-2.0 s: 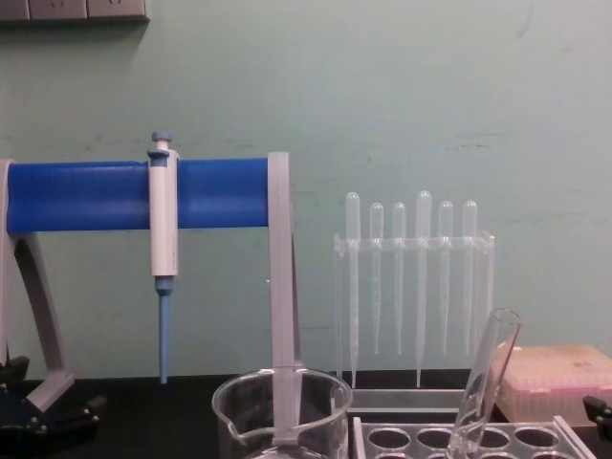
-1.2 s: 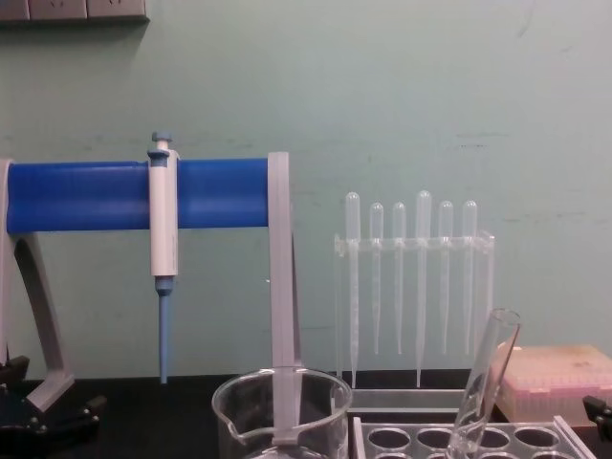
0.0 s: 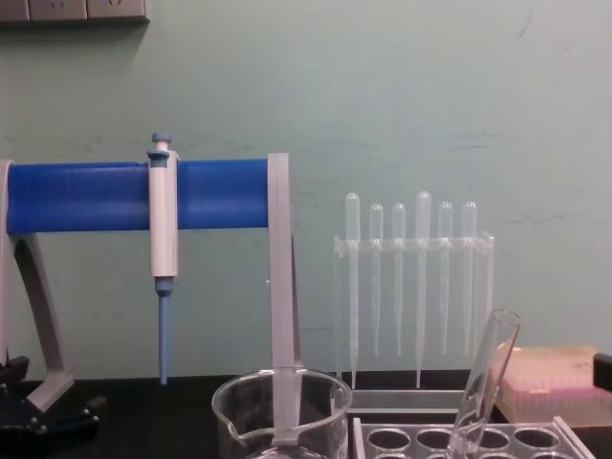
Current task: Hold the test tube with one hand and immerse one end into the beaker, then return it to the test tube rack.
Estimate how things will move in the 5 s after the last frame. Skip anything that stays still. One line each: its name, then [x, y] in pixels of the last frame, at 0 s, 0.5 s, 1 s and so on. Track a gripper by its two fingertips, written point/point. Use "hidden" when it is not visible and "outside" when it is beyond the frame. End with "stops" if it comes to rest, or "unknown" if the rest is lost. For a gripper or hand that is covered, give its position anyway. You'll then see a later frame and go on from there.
glass test tube: [470, 426] [470, 426] [470, 426] [470, 426] [470, 426] [470, 425] [470, 424] [466, 360] [463, 292] [465, 265] [465, 266]
robot's right gripper: [600, 376]/outside [534, 399]/[583, 348] [467, 399]/[523, 351] [444, 397]/[502, 351] [452, 390]/[498, 355] [469, 378]/[488, 364] [473, 373]/[486, 362] [467, 295]/[477, 285] [463, 227]/[473, 219] [463, 201]/[473, 195] [463, 202]/[473, 196]

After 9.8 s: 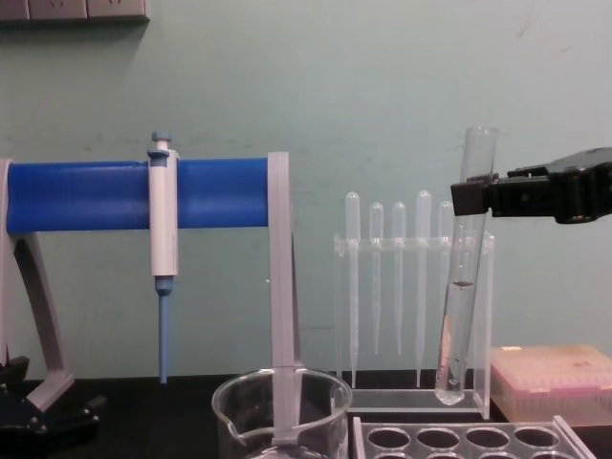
glass test tube: [465, 266] [465, 266] [465, 266] [426, 211] [387, 180] [345, 251] [304, 321] [288, 364] [291, 384] [292, 389] [292, 389]
robot's right gripper: [464, 202]/[474, 196] [464, 202]/[474, 196] [464, 203]/[474, 196] [459, 185]/[469, 179] [367, 98]/[378, 96] [298, 217]/[310, 211] [278, 272]/[291, 263] [279, 309]/[293, 299] [282, 330]/[296, 320] stops

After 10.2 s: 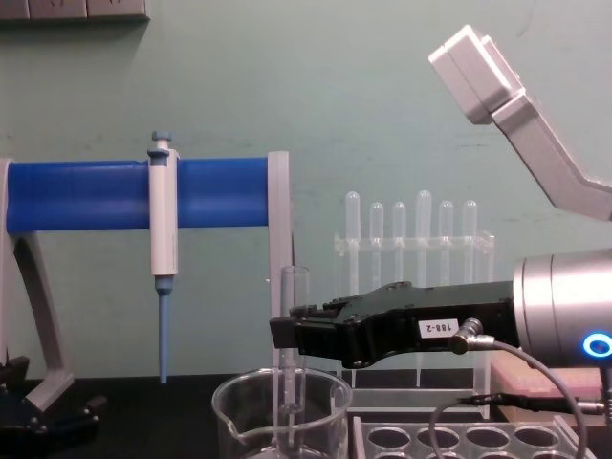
glass test tube: [292, 389] [292, 389] [292, 389] [292, 389] [292, 389] [286, 354] [296, 272] [376, 196] [467, 265] [465, 326] [463, 359]
robot's right gripper: [283, 333]/[296, 323] [283, 333]/[296, 324] [283, 333]/[296, 323] [283, 333]/[296, 324] [283, 333]/[296, 324] [281, 325]/[294, 316] [282, 193]/[296, 185] [387, 119]/[399, 113] [474, 209]/[485, 201] [458, 268]/[470, 259] [459, 299]/[471, 290]

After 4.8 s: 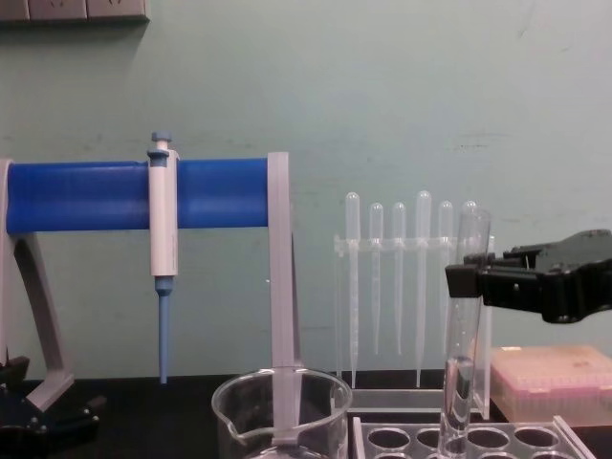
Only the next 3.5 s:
glass test tube: [463, 345] [463, 379] [455, 401] [455, 411] [465, 422] [454, 427] stops
robot's right gripper: [459, 285]/[470, 275] [456, 325]/[468, 316] [447, 347]/[459, 337] [448, 358]/[461, 348] [435, 363]/[465, 339] [448, 260]/[508, 237] [543, 249]/outside [597, 326]/outside

